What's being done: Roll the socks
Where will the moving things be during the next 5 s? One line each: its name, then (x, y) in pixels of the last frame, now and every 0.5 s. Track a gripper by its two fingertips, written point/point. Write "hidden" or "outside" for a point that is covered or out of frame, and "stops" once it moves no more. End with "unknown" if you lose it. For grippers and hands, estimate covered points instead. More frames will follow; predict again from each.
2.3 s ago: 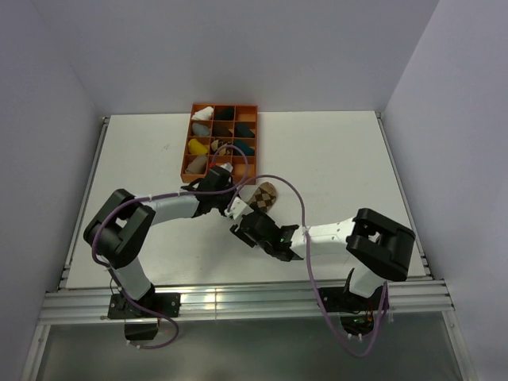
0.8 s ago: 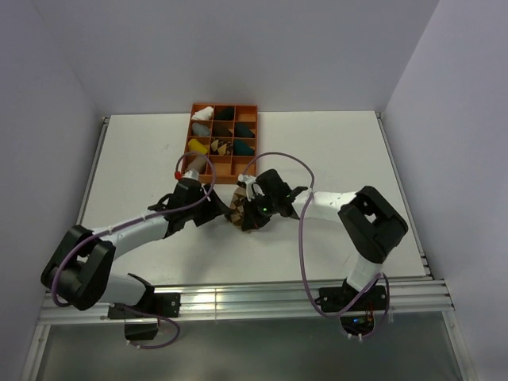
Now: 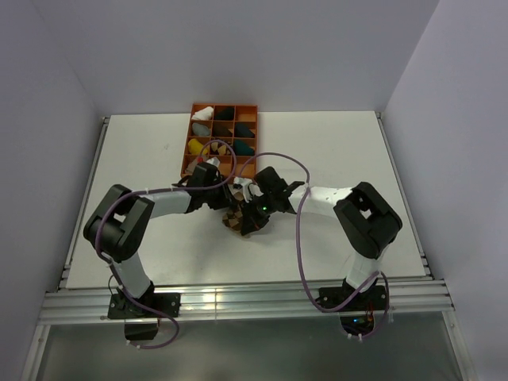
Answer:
brown argyle sock: (240, 214) (239, 216) (238, 214) (237, 214) (233, 212) (231, 211) (233, 210) (236, 211) (235, 211) (232, 209) (232, 207)
robot's left gripper: (232, 204)/(237, 202) (235, 205)/(240, 204) (236, 205)/(241, 204) (233, 202)/(244, 199) (211, 188)/(228, 179) (209, 204)/(220, 198) (229, 199)/(233, 198) (239, 200)/(244, 198) (227, 199)/(244, 193) (215, 193)/(230, 184) (219, 200)/(226, 196)
robot's right gripper: (242, 233)/(242, 233) (242, 233)/(242, 233) (243, 229)/(243, 229) (242, 228)/(242, 228) (242, 227)/(242, 227) (241, 227)/(241, 227) (241, 224)/(241, 224) (244, 223)/(244, 223) stops

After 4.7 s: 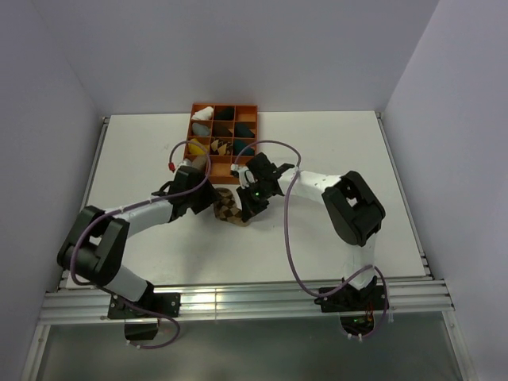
brown argyle sock: (230, 208) (234, 206) (237, 214) (236, 217) (229, 217) (224, 218) (224, 218) (226, 218) stops
robot's left gripper: (210, 204)/(221, 196) (228, 199)/(233, 196) (241, 199)/(246, 197) (240, 200)/(249, 196) (219, 199)/(236, 188) (203, 202)/(218, 189) (201, 201)/(212, 191) (219, 201)/(223, 197) (228, 201)/(235, 197) (216, 196)/(232, 184) (193, 204)/(204, 189)
robot's right gripper: (244, 220)/(244, 220) (242, 219)/(242, 219) (245, 223)/(245, 223) (243, 231)/(243, 231) (237, 230)/(237, 230) stops

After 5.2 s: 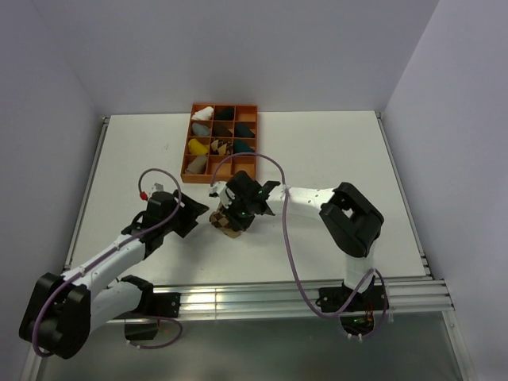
brown argyle sock: (227, 221) (227, 221) (227, 220) (227, 219) (230, 214) (232, 210) (229, 214) stops
robot's left gripper: (196, 222)/(207, 207) (208, 229)/(219, 216) (215, 217)/(219, 214) (218, 212)/(221, 210) (217, 213)/(221, 210) (218, 213)/(221, 210) (213, 215)/(222, 209) (203, 210)/(217, 200) (209, 217)/(222, 207) stops
robot's right gripper: (235, 229)/(235, 229) (231, 233)/(231, 233) (226, 234)/(226, 234) (226, 225)/(237, 216) (220, 227)/(232, 215) (215, 226)/(225, 215) (221, 220)/(223, 218) (224, 217)/(226, 215) (226, 218)/(227, 217) stops

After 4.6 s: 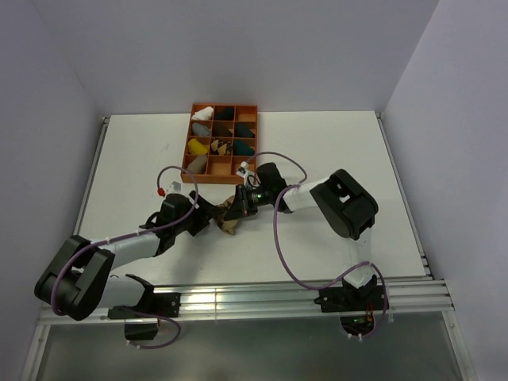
robot's left gripper: (208, 221)/(220, 209) (212, 219)/(223, 207) (213, 218)/(224, 207) (215, 218)/(225, 207) (220, 213)/(225, 208) (223, 213)/(229, 208) (223, 214)/(230, 210) (224, 215)/(230, 210) (221, 213)/(227, 208) (213, 214)/(225, 204) (210, 217)/(224, 205)
robot's right gripper: (225, 220)/(226, 219) (225, 219)/(226, 219) (227, 219)/(228, 219) (228, 218)/(229, 219) (230, 217)/(231, 217) (238, 213)/(247, 210) (228, 219)/(238, 211) (224, 229)/(236, 219) (222, 223)/(235, 215) (228, 217)/(229, 216) (230, 218)/(232, 217)

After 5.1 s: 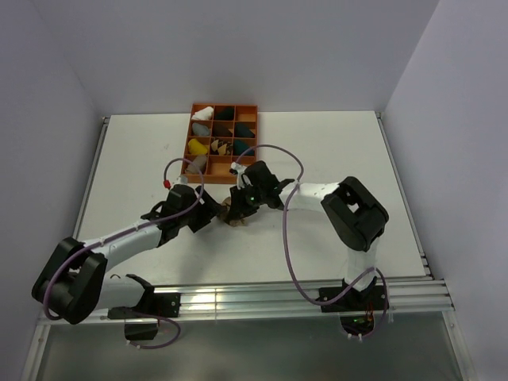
robot's left gripper: (210, 220)/(224, 208) (213, 222)/(226, 211) (215, 221)/(227, 209) (218, 223)/(231, 211) (220, 221)/(232, 211) (228, 213)/(231, 211) (232, 212)/(235, 209) (232, 212)/(236, 209) (232, 212)/(236, 209) (231, 211)/(235, 208) (218, 214)/(231, 204)
robot's right gripper: (229, 219)/(232, 218) (230, 223)/(232, 223) (229, 224)/(231, 225) (229, 223)/(231, 225) (230, 223)/(232, 225) (232, 221)/(236, 222) (243, 217)/(253, 213) (235, 221)/(246, 213) (232, 226)/(244, 215) (232, 223)/(241, 215) (230, 220)/(238, 215)

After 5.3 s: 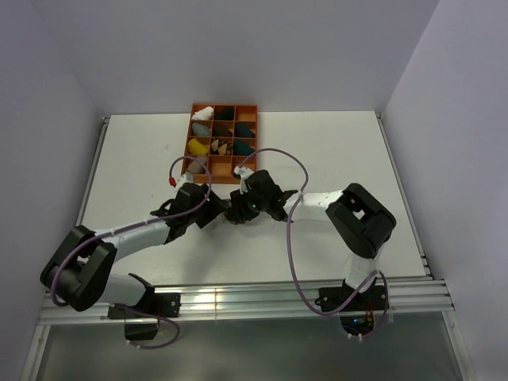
brown argyle sock: (233, 212) (233, 210) (234, 210) (235, 210) (237, 211) (239, 211) (239, 210) (234, 206) (225, 178) (221, 157) (223, 160)
robot's left gripper: (215, 215)/(227, 205) (220, 215)/(230, 205) (218, 219)/(228, 207) (218, 216)/(229, 203) (223, 212)/(235, 198) (228, 209)/(239, 196) (236, 201)/(238, 199) (234, 201)/(239, 198) (219, 161)/(226, 160) (221, 145)/(226, 147) (223, 148)/(229, 151)
robot's right gripper: (231, 218)/(238, 214) (231, 216)/(237, 214) (231, 216)/(236, 214) (231, 216)/(236, 214) (231, 216)/(236, 215) (232, 214)/(237, 214) (235, 213)/(239, 213) (251, 211)/(262, 211) (283, 189)/(299, 187) (290, 188)/(307, 186) (291, 189)/(307, 186)

